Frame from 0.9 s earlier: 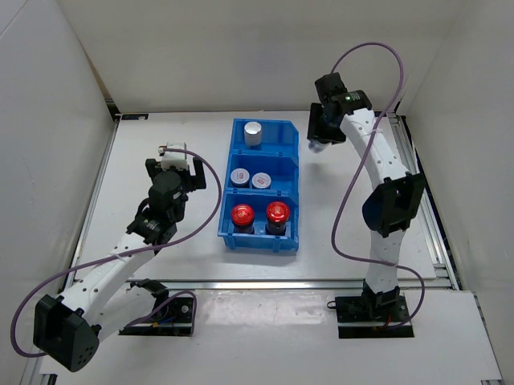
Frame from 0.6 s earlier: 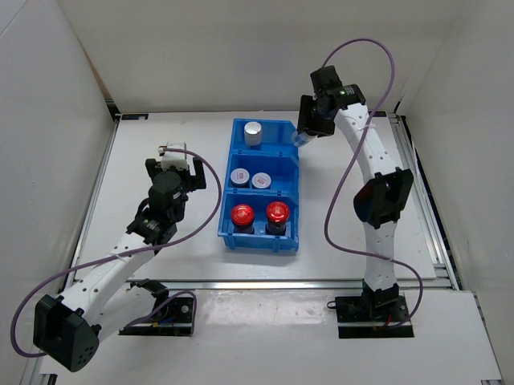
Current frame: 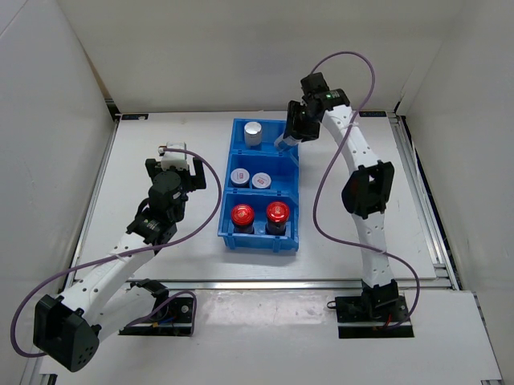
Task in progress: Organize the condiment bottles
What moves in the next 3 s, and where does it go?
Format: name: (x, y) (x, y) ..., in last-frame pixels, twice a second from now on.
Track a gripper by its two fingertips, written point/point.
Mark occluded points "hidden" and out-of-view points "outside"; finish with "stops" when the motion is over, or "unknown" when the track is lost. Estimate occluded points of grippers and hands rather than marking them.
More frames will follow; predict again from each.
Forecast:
robot's right gripper: (285, 137)/(301, 140) (284, 136)/(299, 139) (282, 139)/(297, 141) (279, 134)/(296, 136) (278, 131)/(302, 134) (310, 151)/(340, 152) (345, 199)/(377, 202)

